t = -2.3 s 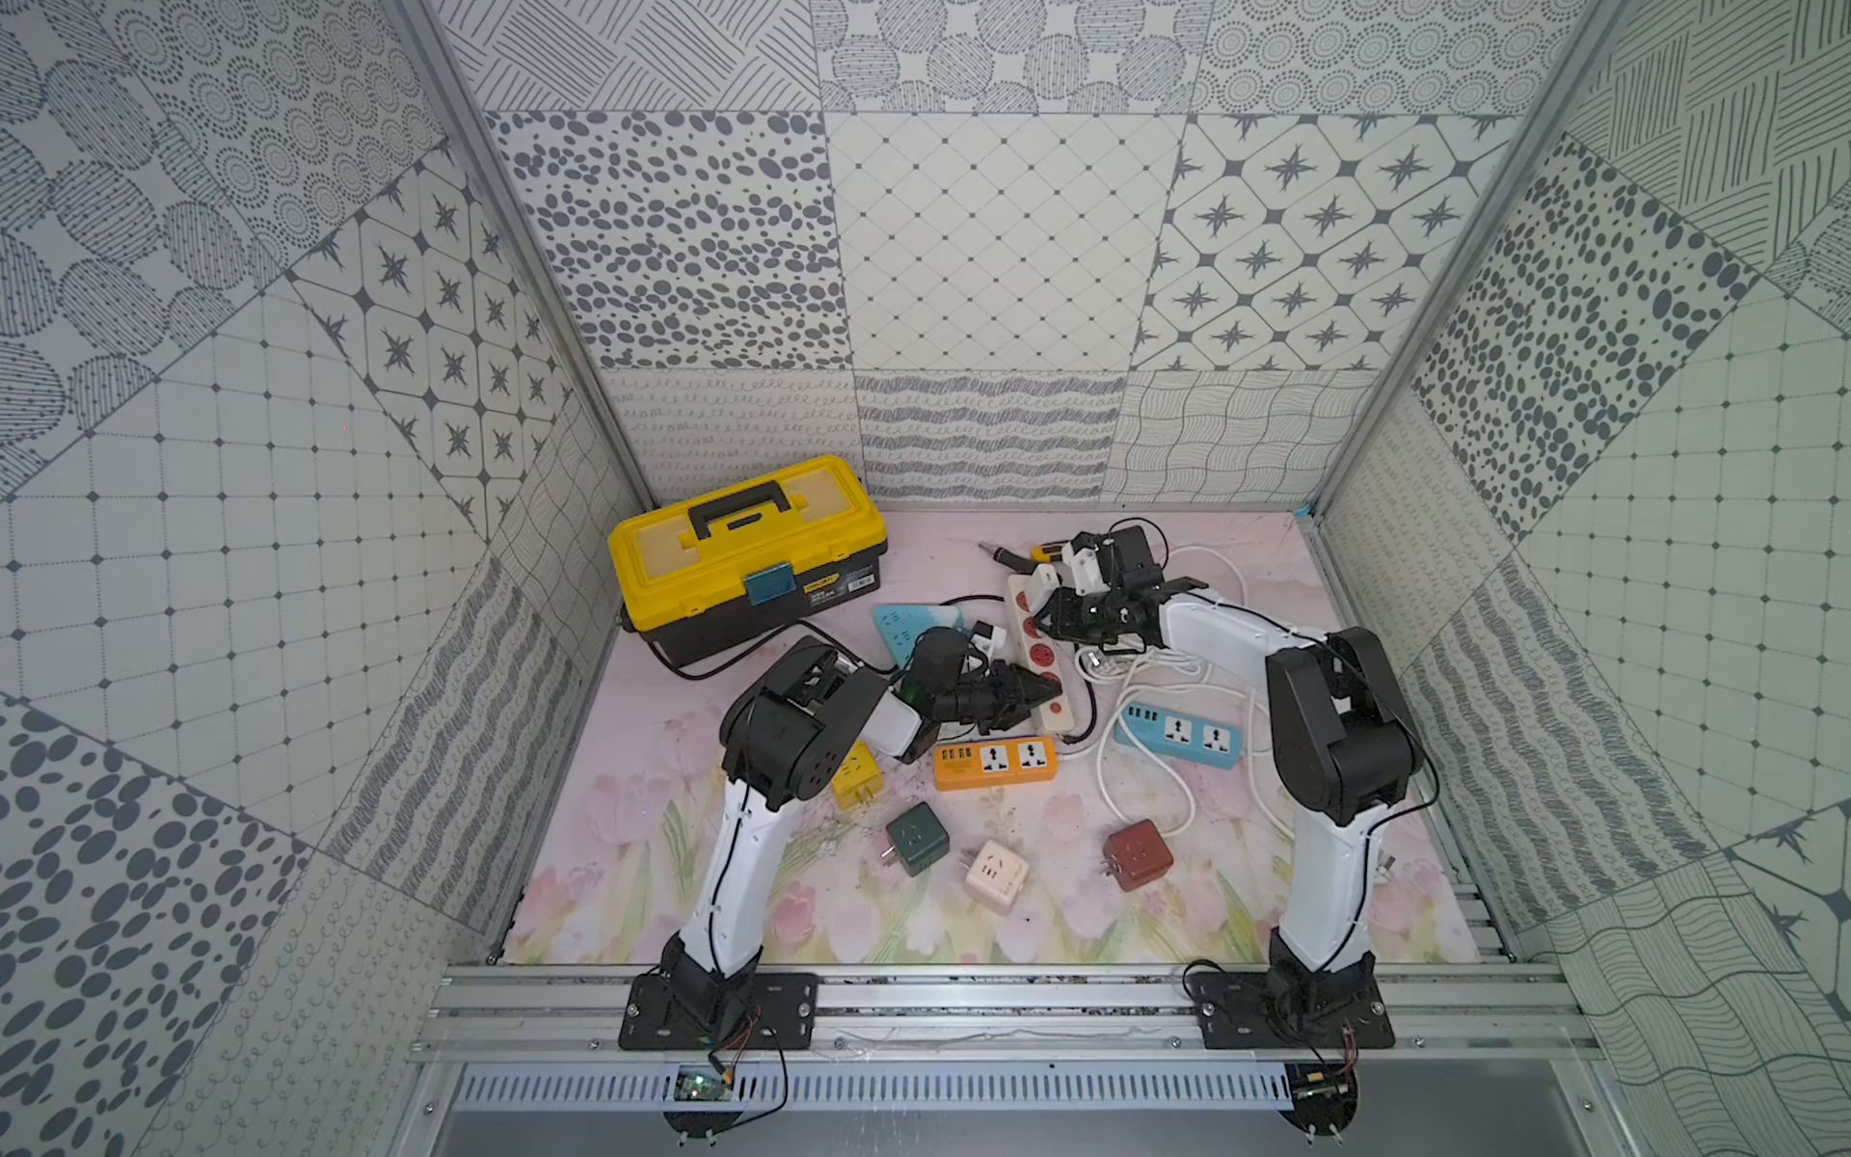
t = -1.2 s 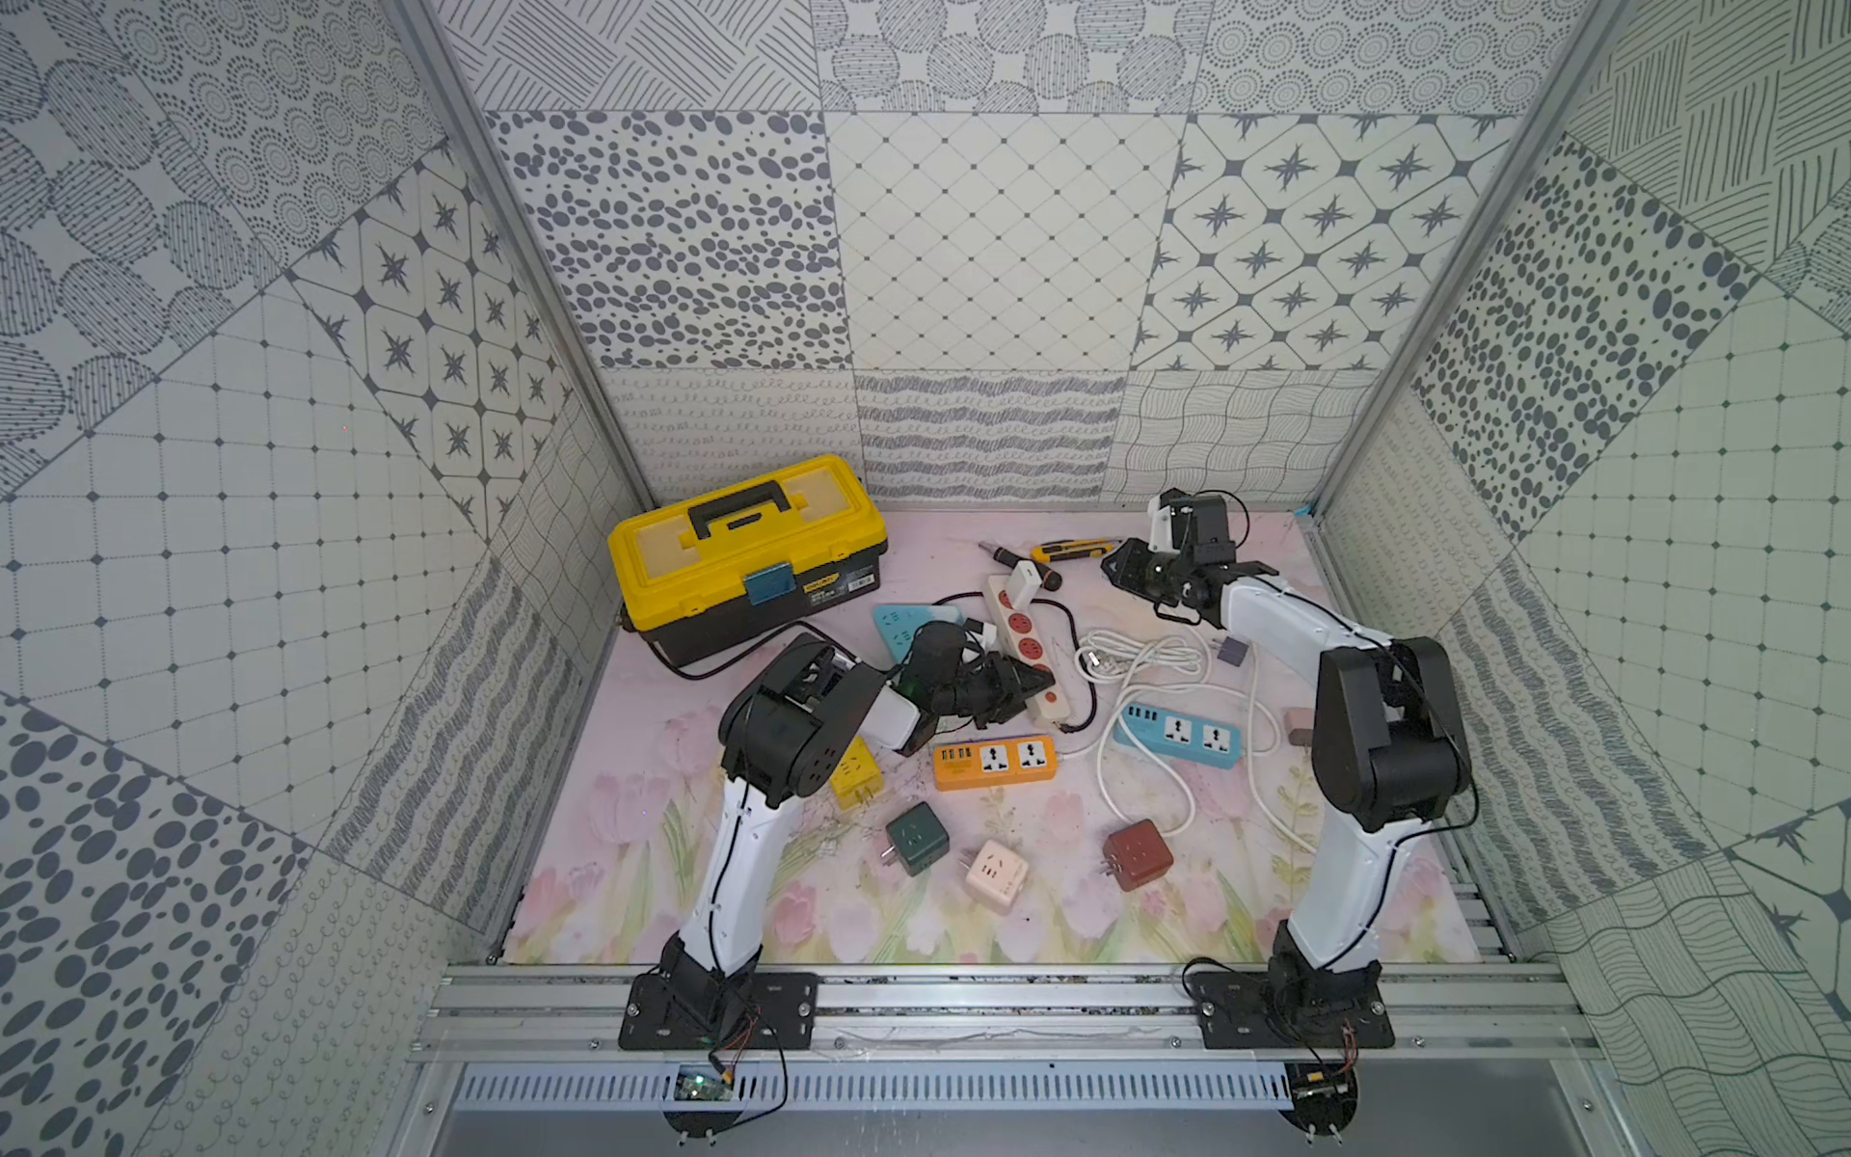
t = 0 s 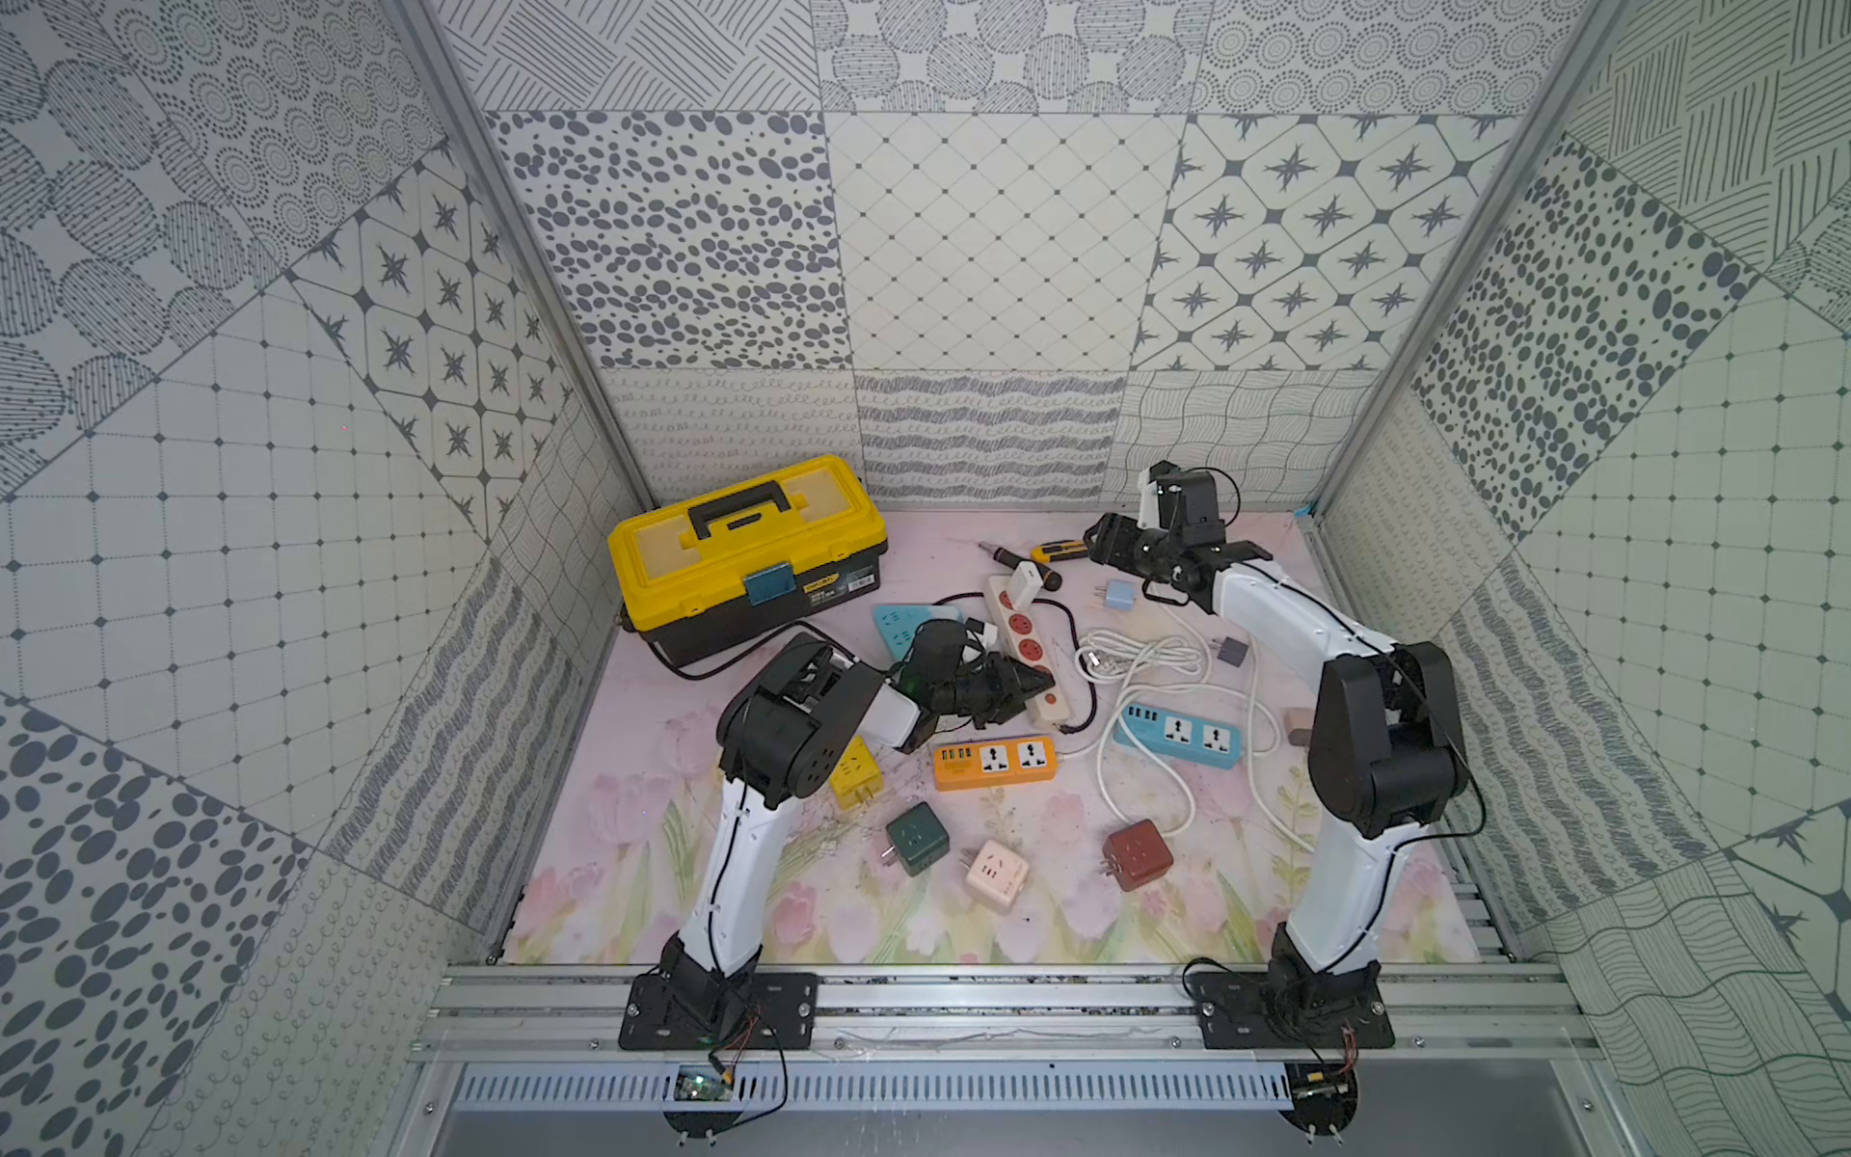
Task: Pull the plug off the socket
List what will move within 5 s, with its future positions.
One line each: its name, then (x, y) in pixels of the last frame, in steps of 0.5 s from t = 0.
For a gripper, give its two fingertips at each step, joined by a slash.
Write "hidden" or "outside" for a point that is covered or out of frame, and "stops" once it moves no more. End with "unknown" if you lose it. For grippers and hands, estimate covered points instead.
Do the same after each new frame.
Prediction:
white plug: (1024, 584) (1022, 584) (1021, 584) (1021, 584) (1021, 583) (1021, 578) (1021, 574) (1023, 576) (1019, 527) (1034, 550) (1053, 572)
right gripper: (1090, 552)/(1096, 524) (1050, 573)/(1054, 547) (1009, 593)/(1012, 570) (1013, 591)/(1015, 573) (1015, 589)/(1018, 575) (1014, 584)/(1017, 570) (1013, 579)/(1015, 565) (1014, 581)/(1017, 567) (1010, 533)/(1016, 519) (1025, 554)/(1031, 539) (1045, 575)/(1050, 561)

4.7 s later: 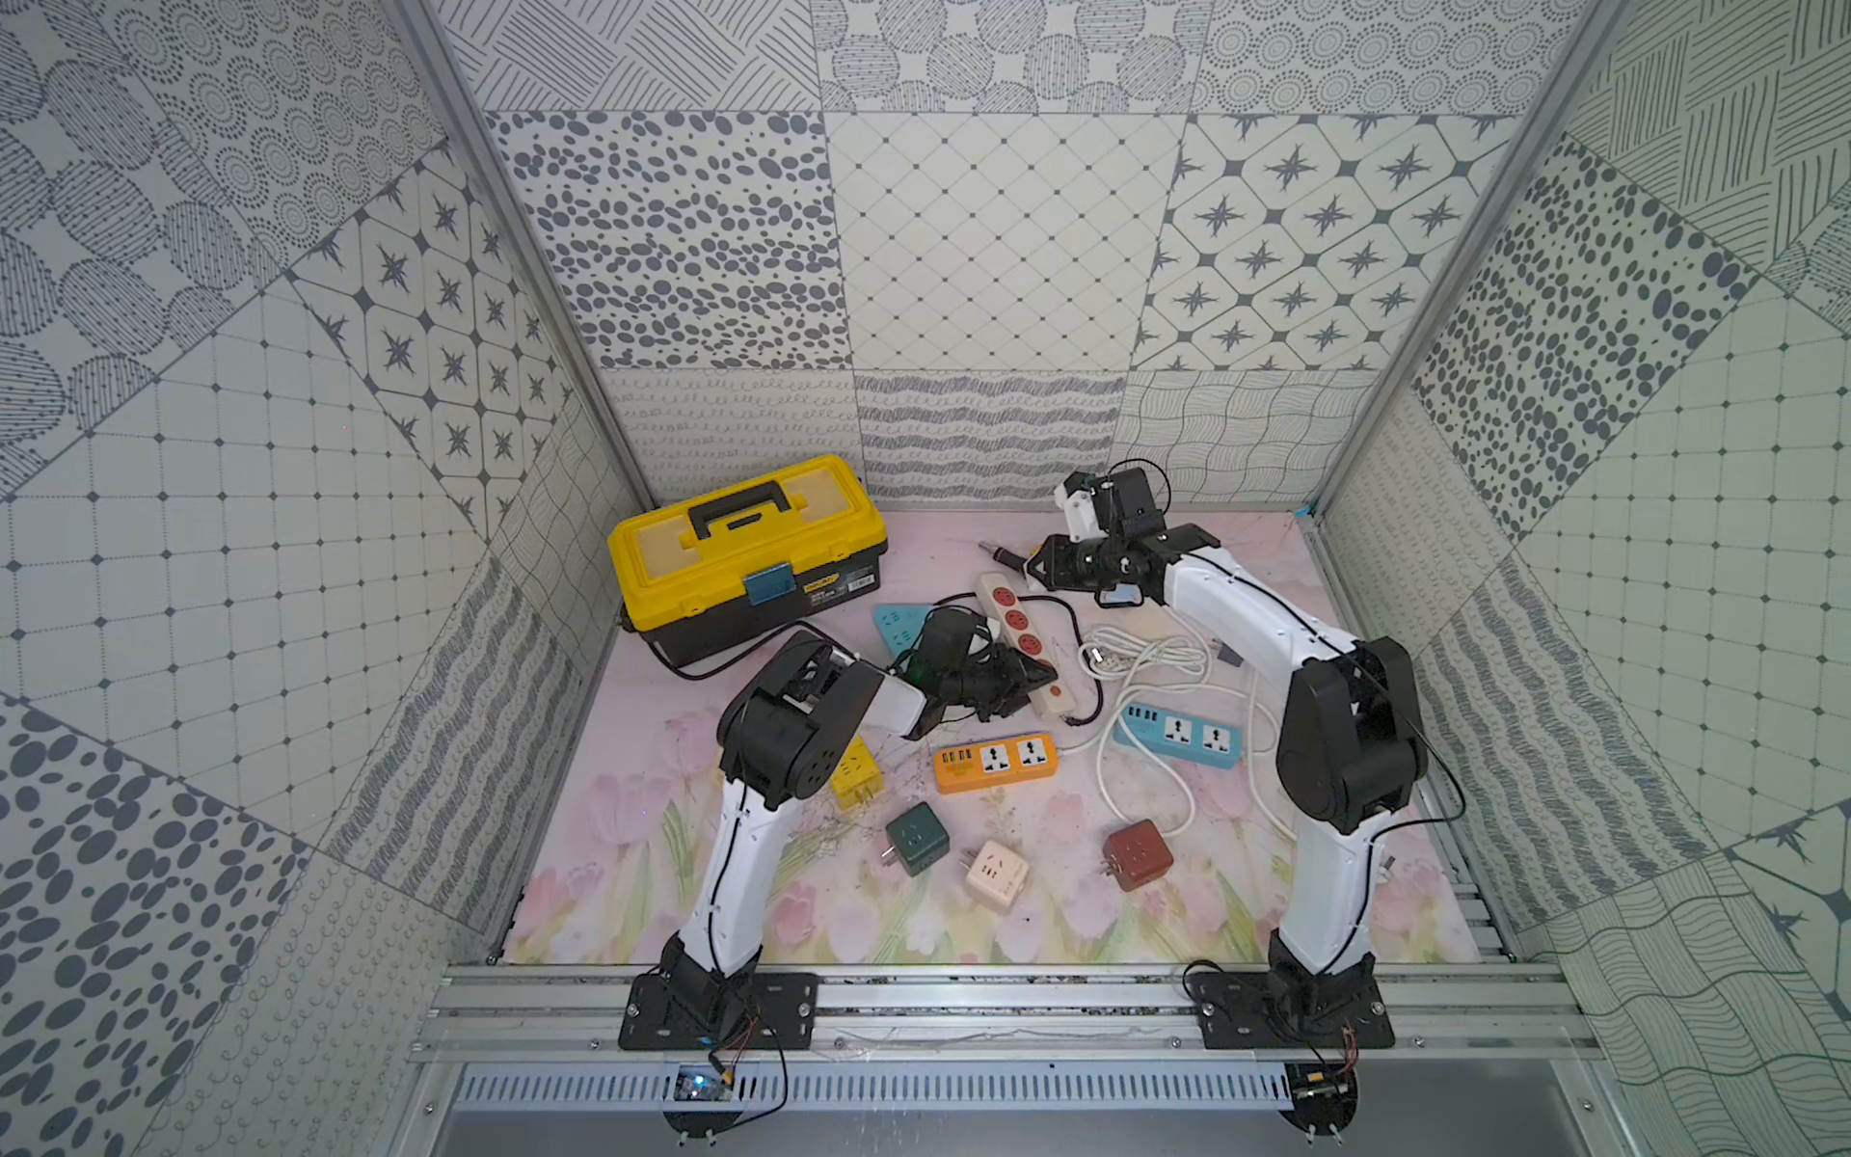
white plug: (1041, 567) (1061, 576) (1032, 648) (971, 681) (944, 700) stops
left gripper: (1059, 677)/(1050, 665) (1041, 686)/(1035, 662) (1009, 651)/(1004, 622) (933, 645)/(927, 612) (894, 656)/(888, 621) (862, 683)/(856, 648) (820, 713)/(812, 676) (827, 720)/(824, 683) stops
right gripper: (1032, 570)/(1038, 555) (1053, 578)/(1059, 564) (1024, 654)/(1027, 636) (959, 685)/(964, 666) (958, 694)/(957, 666) (1061, 701)/(1059, 666) (1168, 712)/(1170, 674) stops

